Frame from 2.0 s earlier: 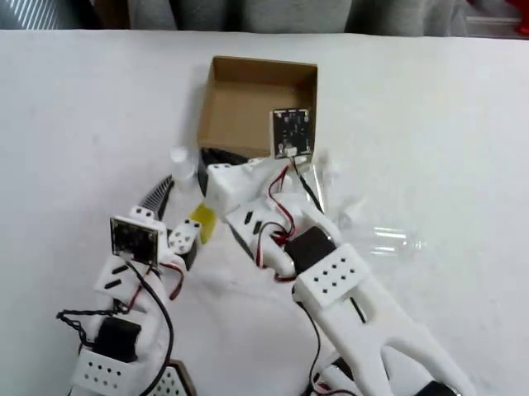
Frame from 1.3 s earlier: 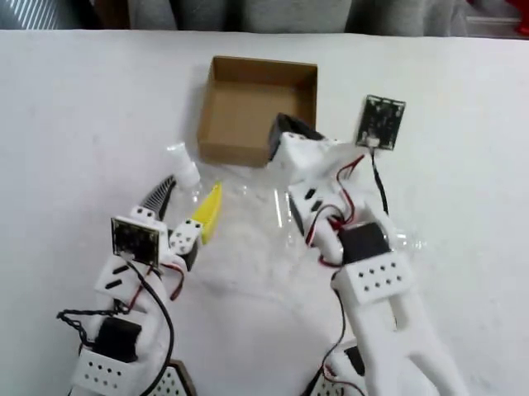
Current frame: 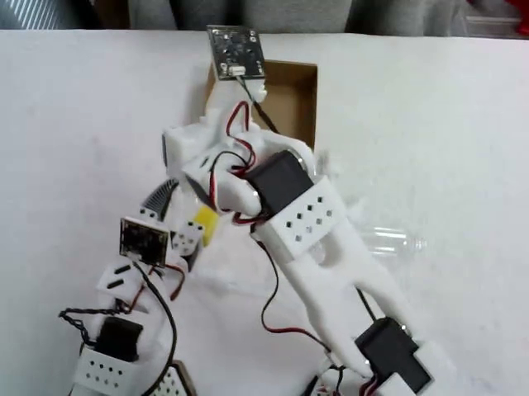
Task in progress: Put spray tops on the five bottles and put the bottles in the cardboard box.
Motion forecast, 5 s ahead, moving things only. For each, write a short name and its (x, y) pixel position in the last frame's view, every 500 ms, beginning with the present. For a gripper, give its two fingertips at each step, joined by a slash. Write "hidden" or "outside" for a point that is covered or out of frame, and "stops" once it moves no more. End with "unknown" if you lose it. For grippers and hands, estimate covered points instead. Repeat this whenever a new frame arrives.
cardboard box: (258, 111) (258, 111) (258, 111) (258, 111) (257, 111) (255, 112) (257, 117) (263, 126) (266, 130) (268, 134) (269, 135)
clear plastic bottle: hidden hidden (224, 185) (224, 185) (224, 185) (224, 185) (223, 188) (221, 198) (219, 204) (217, 209) (217, 210)
clear plastic bottle: hidden hidden (284, 205) (284, 205) (284, 205) (284, 207) (283, 211) (282, 218) (282, 223) (281, 227) (281, 228)
clear plastic bottle: hidden hidden (315, 205) (315, 205) (315, 205) (315, 207) (314, 212) (313, 216) (313, 220) (313, 224) (312, 225)
right gripper: (168, 152)/(184, 140) (175, 163)/(190, 150) (247, 127)/(264, 117) (286, 122)/(306, 115) (302, 126)/(321, 122) (304, 131)/(318, 129) (308, 141)/(317, 139) (315, 148)/(323, 145) (318, 151)/(326, 149) (320, 156)/(328, 153) (322, 154)/(334, 150)

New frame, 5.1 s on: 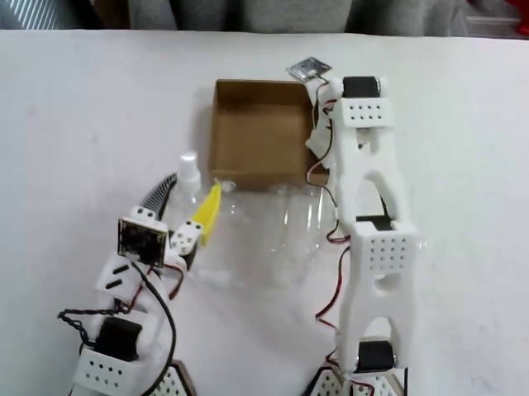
clear bottle with spray top: (187, 191) (182, 186) (173, 167) (168, 148) (212, 78) (225, 75) (233, 85) (235, 83) stops
left gripper: (176, 173)/(219, 183) (172, 165)/(216, 172) (158, 143)/(215, 147) (146, 122)/(215, 124) (201, 53)/(251, 61) (215, 50)/(256, 58) (226, 63)/(263, 69) (228, 59)/(262, 66) stops
right gripper: (322, 153)/(336, 149) (341, 178)/(360, 167) (384, 236)/(401, 226) (420, 293)/(435, 285) (423, 310)/(436, 303) stops

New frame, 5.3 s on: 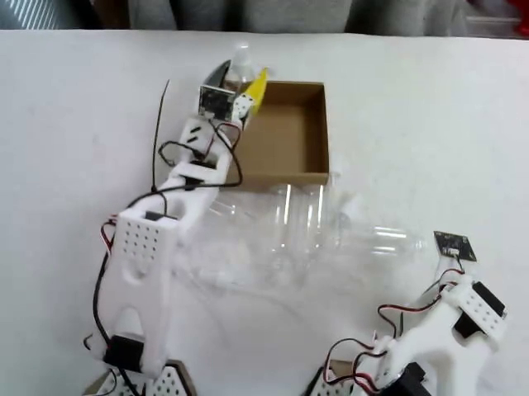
clear plastic bottle: (217, 210) (217, 210) (217, 210) (217, 210) (217, 210) (217, 210) (217, 210) (217, 210) (217, 210) (210, 221) (202, 234)
left gripper: (231, 59)/(266, 68) (225, 64)/(263, 72) (221, 67)/(266, 79) (213, 63)/(269, 80) (208, 53)/(266, 72) (195, 51)/(255, 66) (165, 81)/(179, 82) (174, 131)/(185, 134) (182, 181)/(192, 186) (179, 199)/(189, 203) (173, 207)/(183, 212)

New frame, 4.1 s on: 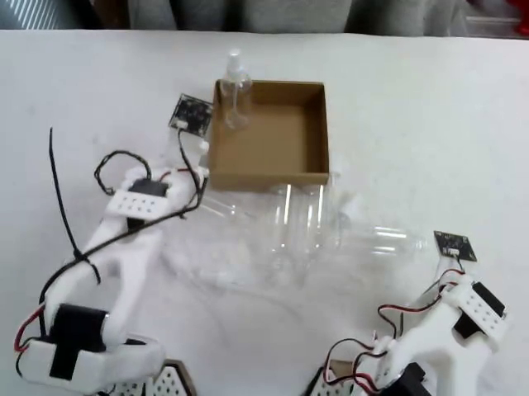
clear plastic bottle: (217, 210) (208, 223) (200, 236) (196, 242) stops
left gripper: (184, 191)/(193, 196) (178, 200)/(188, 205) (172, 209)/(182, 214) (154, 210)/(162, 220) (159, 221)/(164, 249) (180, 228)/(180, 272) (191, 219)/(187, 261) (201, 216)/(195, 262) (211, 213)/(206, 262) (214, 212)/(213, 265) (217, 212)/(217, 263)

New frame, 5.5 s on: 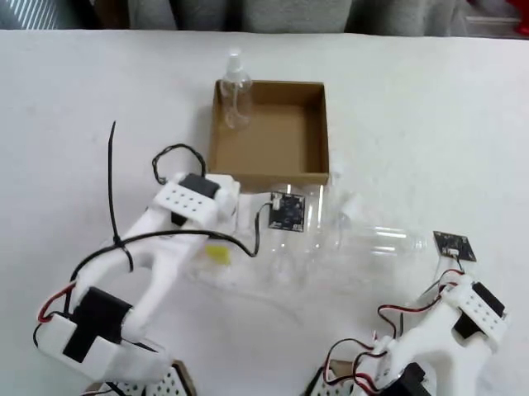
clear plastic bottle: (196, 242) (196, 242) (196, 242) (197, 238) (194, 228) (152, 218) (97, 240) (74, 262) (61, 272) stops
left gripper: (218, 213)/(220, 265) (218, 215)/(219, 267) (214, 215)/(214, 265) (217, 224)/(217, 256) (210, 209)/(219, 239) (161, 189)/(182, 211) (96, 207)/(127, 215) (66, 233)/(99, 231) (44, 247)/(76, 237) stops
right gripper: (422, 312)/(435, 304) (422, 312)/(435, 304) (422, 312)/(435, 304) (422, 312)/(435, 304) (422, 312)/(435, 304) (422, 312)/(435, 304) (418, 311)/(431, 303) (406, 267)/(419, 257) (321, 250)/(333, 236) (234, 278)/(248, 252) (204, 290)/(222, 253)

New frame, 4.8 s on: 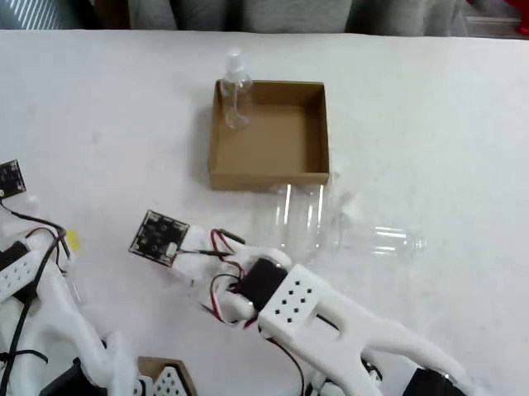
right gripper: (211, 293)/(228, 256) (194, 286)/(213, 249) (183, 282)/(202, 246) (179, 279)/(196, 246) (175, 277)/(191, 246) (175, 276)/(190, 248) (178, 276)/(191, 252) (181, 276)/(192, 256) (188, 263)/(196, 250) (192, 264)/(199, 253) (193, 264)/(201, 253)

